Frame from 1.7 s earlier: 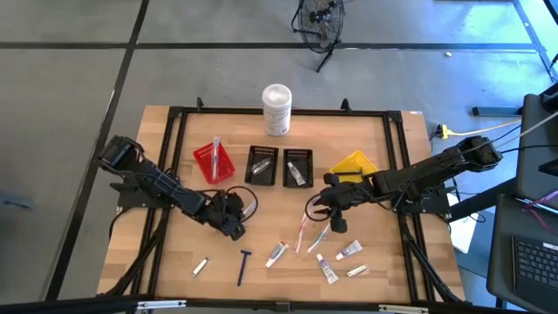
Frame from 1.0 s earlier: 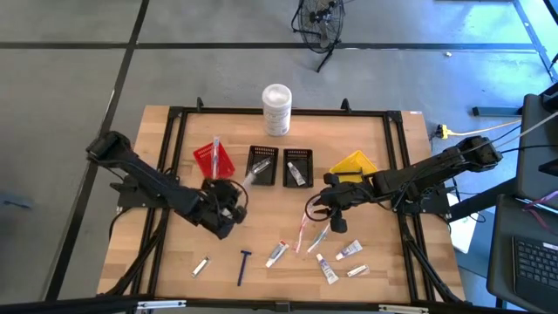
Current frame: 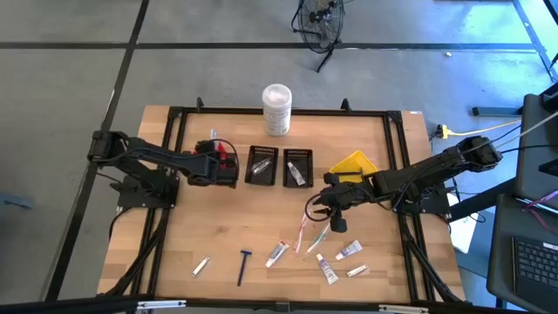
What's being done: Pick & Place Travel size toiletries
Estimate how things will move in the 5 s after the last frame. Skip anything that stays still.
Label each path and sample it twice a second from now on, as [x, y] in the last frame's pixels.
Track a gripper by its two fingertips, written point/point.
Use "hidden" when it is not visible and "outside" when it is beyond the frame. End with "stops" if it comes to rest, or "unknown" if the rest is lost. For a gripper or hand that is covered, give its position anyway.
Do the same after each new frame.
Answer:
robot's left gripper: [212, 149]/[214, 149] [213, 153]/[215, 153] [212, 158]/[216, 159] [211, 157]/[216, 159] [222, 161]/[227, 164] [247, 179]/[251, 183] [260, 191]/[263, 196] [254, 221]/[255, 227] [226, 244]/[227, 248] [209, 251]/[212, 259] [198, 266]/[202, 274]
robot's right gripper: [314, 212]/[313, 205] [314, 212]/[313, 205] [314, 212]/[313, 205] [314, 212]/[313, 205] [313, 212]/[313, 203] [308, 213]/[307, 202] [305, 218]/[304, 204] [306, 222]/[304, 210] [303, 216]/[301, 206] [299, 206]/[297, 195] [299, 206]/[297, 196]

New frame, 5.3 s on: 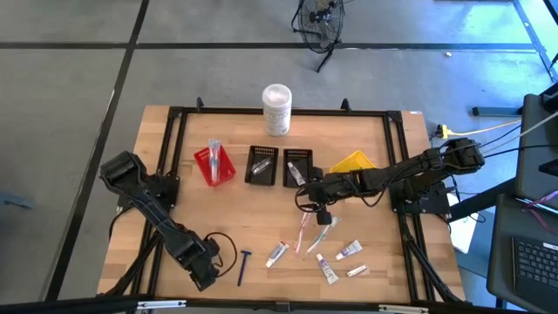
robot's left gripper: [194, 267]/[198, 274] [198, 266]/[199, 269] [230, 239]/[231, 242] [260, 183]/[261, 186] [260, 164]/[261, 166] [258, 167]/[259, 171] [259, 167]/[261, 172] [263, 180]/[265, 186] [263, 188]/[264, 194] stops
robot's right gripper: [299, 206]/[297, 196] [299, 206]/[297, 196] [303, 217]/[302, 209] [306, 226]/[305, 221] [306, 229]/[305, 223] [306, 228]/[304, 217] [305, 229]/[303, 217] [312, 242]/[309, 232] [338, 256]/[335, 244] [343, 263]/[339, 247] [343, 259]/[339, 248]

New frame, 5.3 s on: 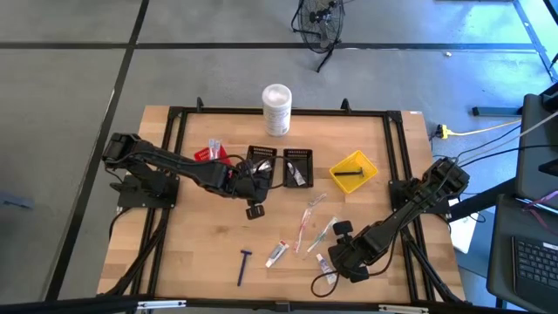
robot's left gripper: [263, 187]/[264, 193] [239, 171]/[242, 177] [234, 166]/[238, 172] [234, 166]/[238, 172] [234, 165]/[238, 171] [234, 166]/[238, 172] [234, 170]/[238, 176] [237, 217]/[240, 223] [234, 248]/[238, 254] [234, 257]/[241, 263] [239, 261]/[245, 266]
robot's right gripper: [342, 256]/[340, 251] [326, 251]/[325, 246] [301, 209]/[301, 204] [294, 167]/[295, 163] [291, 166]/[294, 160] [290, 169]/[293, 161] [298, 182]/[300, 174] [305, 202]/[306, 194] [306, 208]/[306, 199] [305, 204]/[305, 196] [303, 197]/[303, 186]

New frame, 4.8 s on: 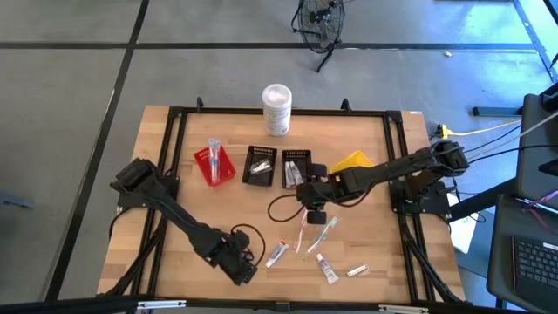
blue razor: hidden hidden hidden hidden hidden [295, 193] [298, 185] [298, 185] [298, 185] [297, 183] [317, 174]
robot's left gripper: [237, 262]/[243, 267] [238, 260]/[243, 265] [238, 258]/[239, 259] [244, 232]/[245, 234] [264, 200]/[264, 202] [299, 194]/[299, 196] [304, 186]/[304, 189] [304, 187]/[304, 189] [304, 187]/[304, 189] [302, 185]/[302, 188] [291, 177]/[293, 183]
robot's right gripper: [303, 200]/[304, 191] [302, 193]/[303, 184] [297, 193]/[297, 184] [318, 186]/[318, 178] [319, 191]/[318, 184] [309, 197]/[308, 189] [300, 198]/[299, 185] [289, 196]/[289, 183] [289, 191]/[289, 189] [291, 189]/[291, 187] [321, 173]/[321, 172]

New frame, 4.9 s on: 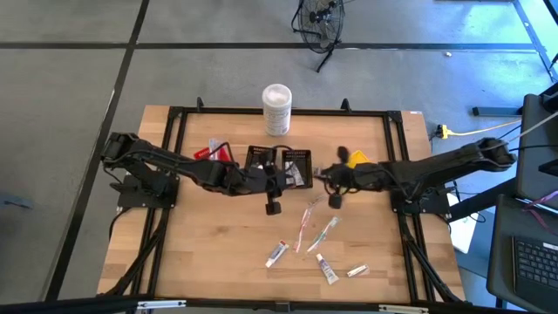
blue razor: [312, 175] [340, 169] [344, 170] hidden hidden hidden hidden hidden hidden hidden hidden
robot's left gripper: [292, 177]/[293, 183] [291, 176]/[292, 182] [291, 176]/[292, 182] [289, 177]/[290, 182] [288, 177]/[289, 183] [288, 177]/[289, 183] [288, 177]/[289, 183] [288, 178]/[289, 183] [288, 178]/[288, 184] [287, 178]/[288, 184] [275, 187]/[275, 193]
robot's right gripper: [313, 176]/[313, 174] [345, 172]/[345, 170] [349, 170]/[349, 168] [352, 173]/[353, 171] [354, 176]/[354, 174] [365, 173]/[365, 171] [362, 173]/[362, 171] [360, 174]/[360, 172] [359, 173]/[359, 171] [358, 176]/[358, 168] [339, 175]/[341, 169]

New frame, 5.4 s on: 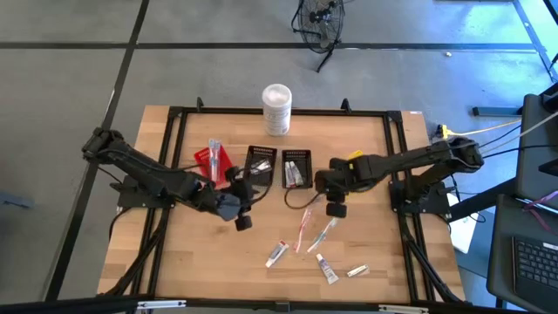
wrapped pink toothbrush: [303, 226] [303, 226] [303, 226] [303, 226] [301, 225] [296, 212] [288, 202] [284, 198] stops
robot's left gripper: [260, 193]/[261, 198] [261, 203]/[263, 208] [261, 203]/[263, 208] [261, 203]/[263, 208] [261, 203]/[263, 208] [263, 200]/[264, 205] [271, 198]/[271, 205] [276, 200]/[275, 209] [276, 198]/[275, 205] stops
robot's right gripper: [327, 195]/[327, 190] [313, 225]/[312, 220] [305, 231]/[300, 220] [303, 233]/[298, 223] [300, 228]/[300, 227] [289, 212]/[289, 211] [283, 206]/[283, 204] [281, 201]/[281, 199] [280, 204]/[280, 203] stops

